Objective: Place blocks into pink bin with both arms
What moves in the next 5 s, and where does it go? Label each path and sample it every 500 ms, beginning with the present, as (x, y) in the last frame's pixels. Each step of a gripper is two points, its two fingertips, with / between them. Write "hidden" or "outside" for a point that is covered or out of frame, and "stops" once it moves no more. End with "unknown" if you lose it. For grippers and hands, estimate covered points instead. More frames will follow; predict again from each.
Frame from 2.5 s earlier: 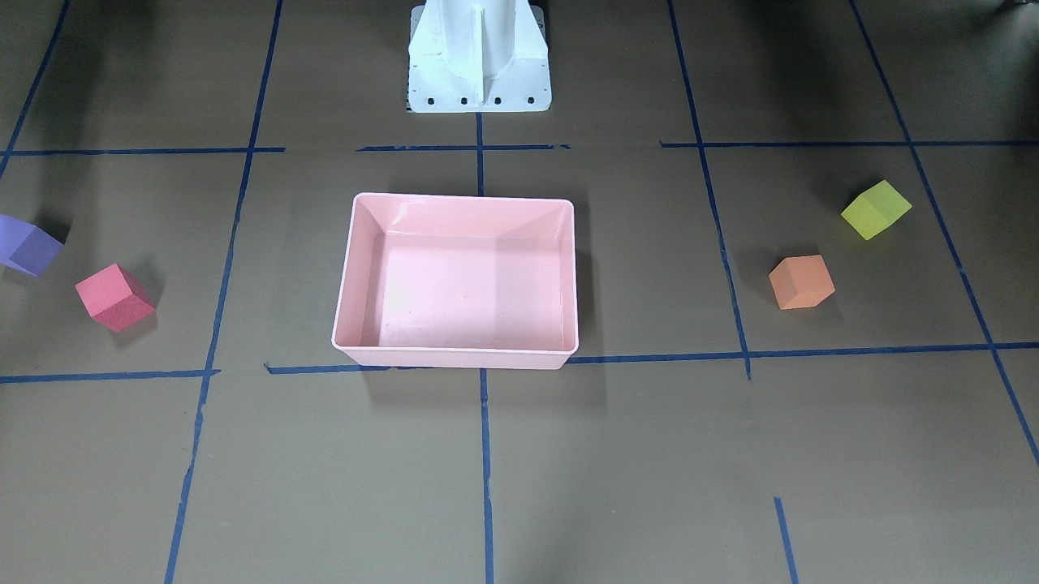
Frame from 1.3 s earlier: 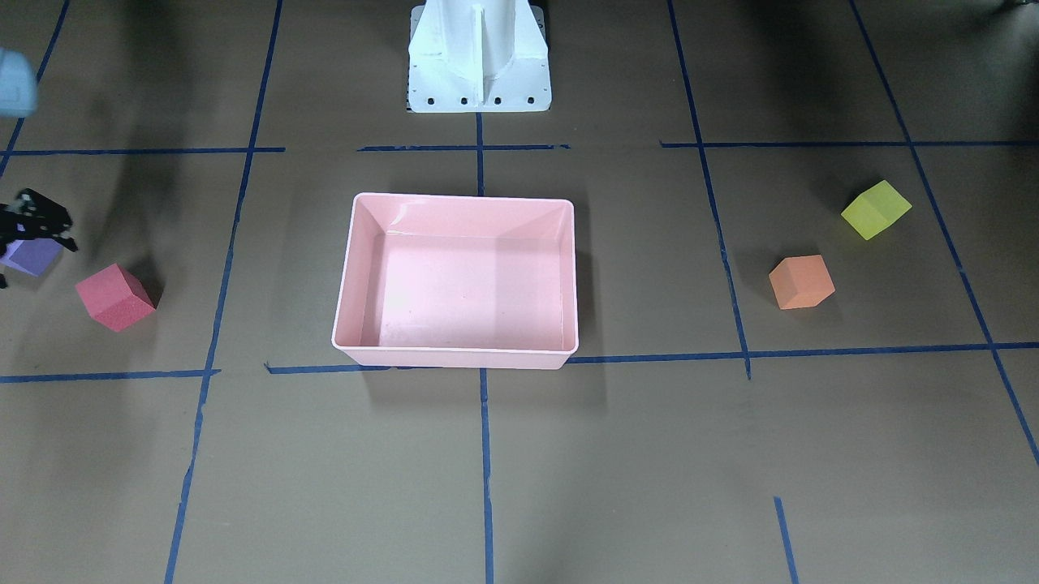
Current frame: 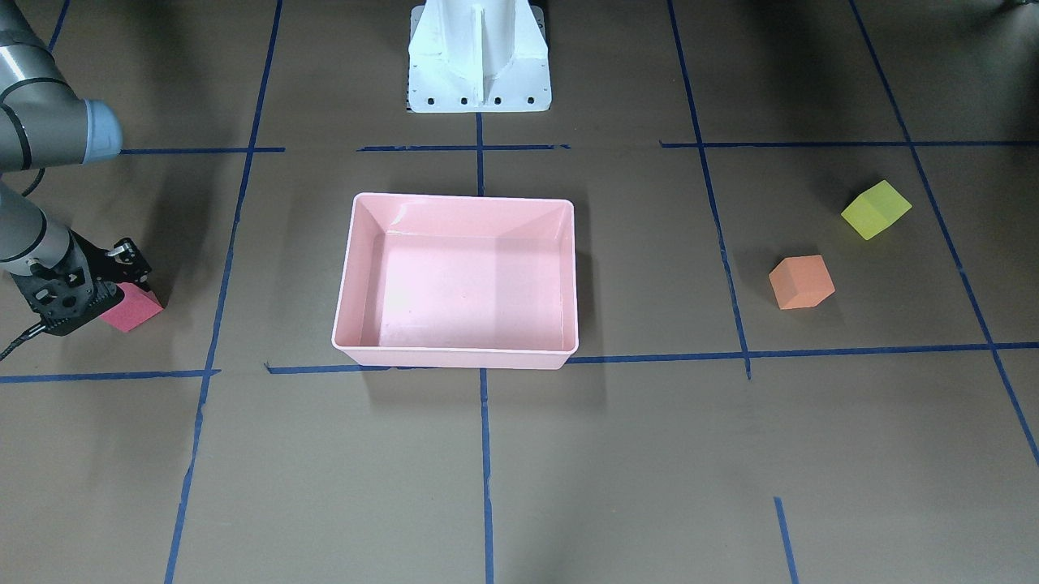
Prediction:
red block: (125, 302) (176, 299) (242, 306) (313, 318) (383, 329) stops
robot's left gripper: outside outside outside outside outside/(1021, 202) (977, 243)/(913, 228) (916, 242)/(859, 238) (865, 248)/(812, 251) (840, 264)/(788, 268) (823, 275)/(775, 278) (800, 278)/(767, 279)
robot's right gripper: (146, 289)/(109, 311) (196, 291)/(151, 309) (321, 266)/(276, 266) (392, 251)/(332, 239) (389, 254)/(322, 244) (292, 275)/(218, 278) (122, 286)/(42, 307) outside outside stops

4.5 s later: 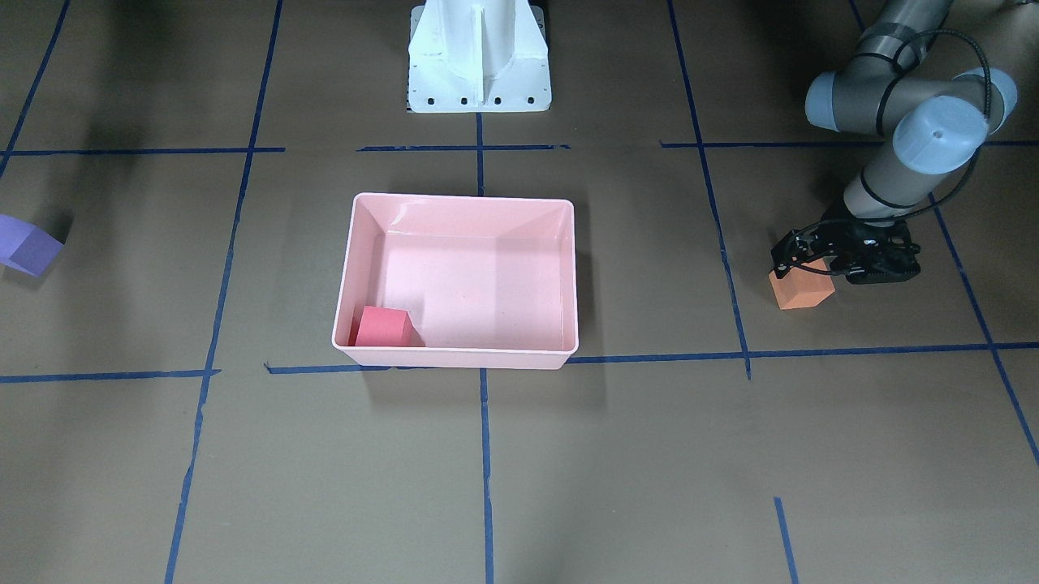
orange block: (802, 281) (786, 281) (736, 269) (670, 252) (607, 247) (545, 247) (485, 247) stops
robot's left gripper: (824, 275)/(775, 278) (801, 279)/(769, 279) (750, 270)/(715, 272) (626, 227)/(589, 233) (551, 205)/(503, 213) (592, 189)/(533, 192) (620, 180)/(560, 176) stops
robot's right gripper: outside outside outside outside outside outside (3, 204)/outside (22, 209)/outside (17, 209)/outside (18, 213)/outside (29, 221)/outside

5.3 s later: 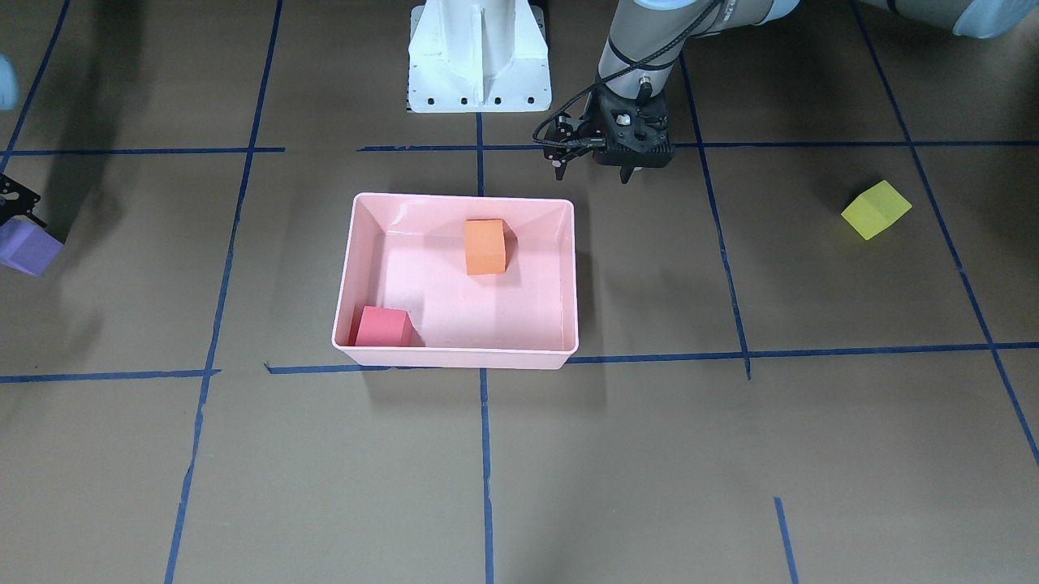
purple block: (24, 245) (24, 247) (41, 242) (89, 225) (140, 208) (269, 212) (398, 216) (423, 236) (406, 261) (390, 286) (390, 286)
robot's left gripper: (619, 182)/(560, 179) (619, 184)/(560, 181) (630, 192)/(570, 188) (690, 217)/(626, 205) (830, 241)/(763, 219) (941, 249)/(873, 225) (948, 248)/(887, 222) (950, 242)/(890, 218) (962, 223)/(904, 201) (960, 213)/(905, 190) (943, 204)/(891, 183)
robot's right gripper: (39, 224)/outside (40, 234)/(6, 264) (46, 232)/(14, 259) (87, 231)/(51, 251) (164, 204)/(124, 214) (315, 180)/(271, 180) (427, 177)/(378, 171) (441, 177)/(377, 170) (389, 187)/(321, 186) (321, 191)/(248, 198) (283, 183)/(209, 196)

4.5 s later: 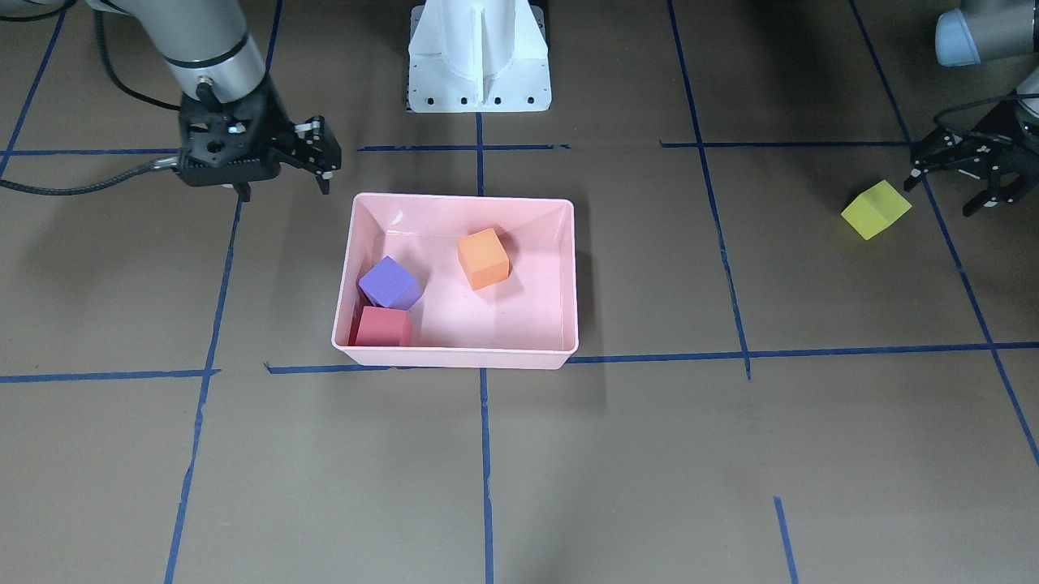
yellow block: (875, 209) (875, 209) (875, 209) (875, 209) (875, 209) (875, 209) (875, 210) (876, 212) (871, 219) (846, 228) (785, 239)
robot's left gripper: (962, 213)/(907, 190) (943, 205)/(891, 183) (935, 206)/(884, 185) (930, 211)/(882, 180) (918, 213)/(874, 179) (911, 215)/(869, 181) (900, 226)/(859, 193) (891, 229)/(858, 201) (880, 232)/(853, 210) (882, 244)/(847, 223) (802, 246)/(760, 233)
robot's right gripper: (324, 191)/(251, 198) (284, 183)/(210, 196) (276, 180)/(202, 193) (271, 181)/(198, 193) (267, 182)/(194, 193) (267, 182)/(193, 193) (267, 182)/(193, 193) (266, 184)/(192, 195) (252, 186)/(178, 200) (210, 192)/(133, 211) (115, 193)/(34, 217)

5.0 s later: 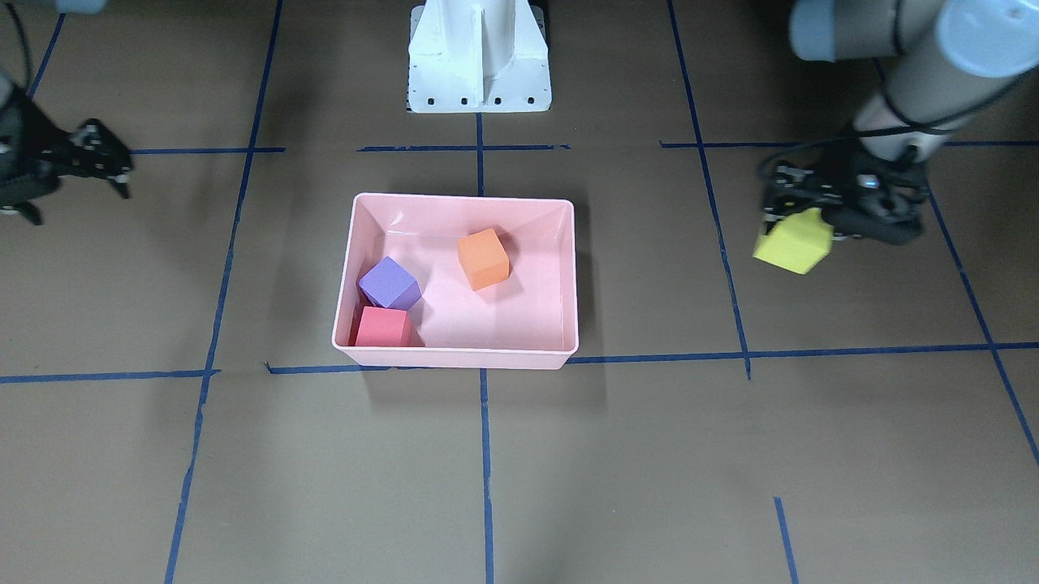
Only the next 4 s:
yellow block: (795, 238) (633, 254) (523, 282) (464, 304) (453, 306) (442, 308) stops
robot's left gripper: (813, 247)/(771, 233) (642, 250)/(599, 245) (536, 268)/(491, 268) (544, 271)/(478, 269) (667, 301)/(601, 288) (924, 329)/(851, 306) outside/(1018, 252) outside outside
robot's right gripper: (126, 194)/(45, 217) outside outside outside outside outside outside outside outside

